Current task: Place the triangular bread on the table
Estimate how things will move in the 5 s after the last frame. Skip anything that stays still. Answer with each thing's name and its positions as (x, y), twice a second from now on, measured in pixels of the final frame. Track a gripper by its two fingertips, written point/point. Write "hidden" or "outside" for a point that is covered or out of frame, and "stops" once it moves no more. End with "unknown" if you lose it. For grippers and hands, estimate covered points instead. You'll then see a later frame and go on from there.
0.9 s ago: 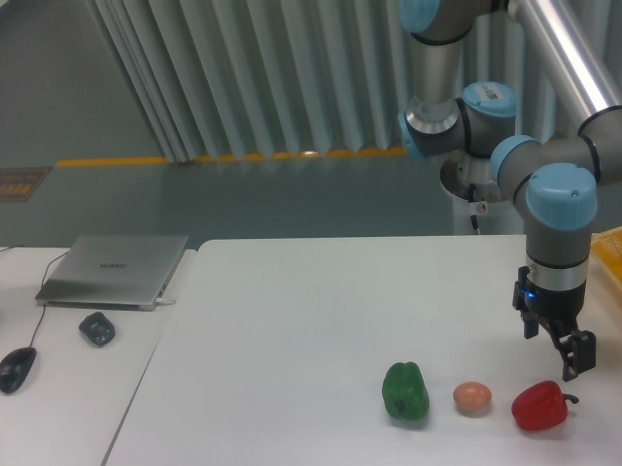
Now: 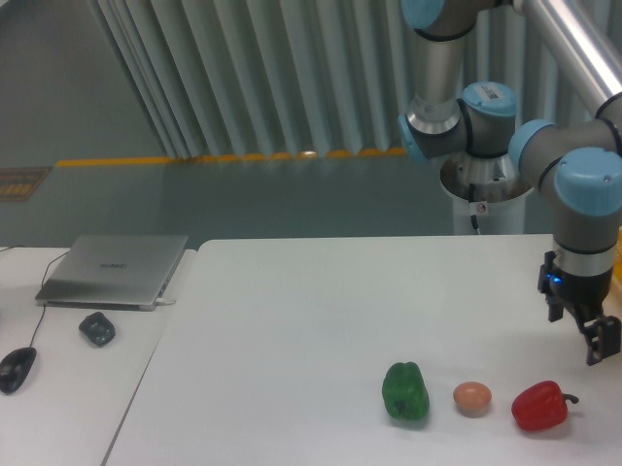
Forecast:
gripper: (592, 359)/(556, 320) outside/(595, 302) outside outside outside outside outside outside outside outside outside

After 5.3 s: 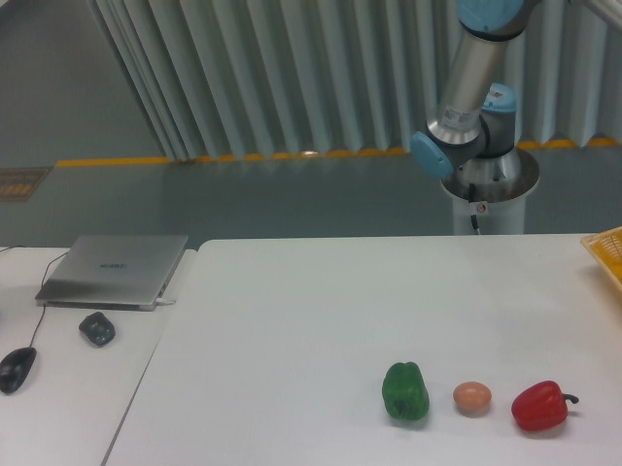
triangular bread: hidden hidden hidden hidden hidden (605, 313) (589, 326) (579, 333) (560, 332) (556, 340) (556, 340)
gripper: outside outside outside outside outside (616, 309)/(604, 299) (614, 314)/(601, 305) (604, 322)/(591, 312) (596, 329)/(570, 309) (606, 338)/(560, 302) outside/(573, 312)

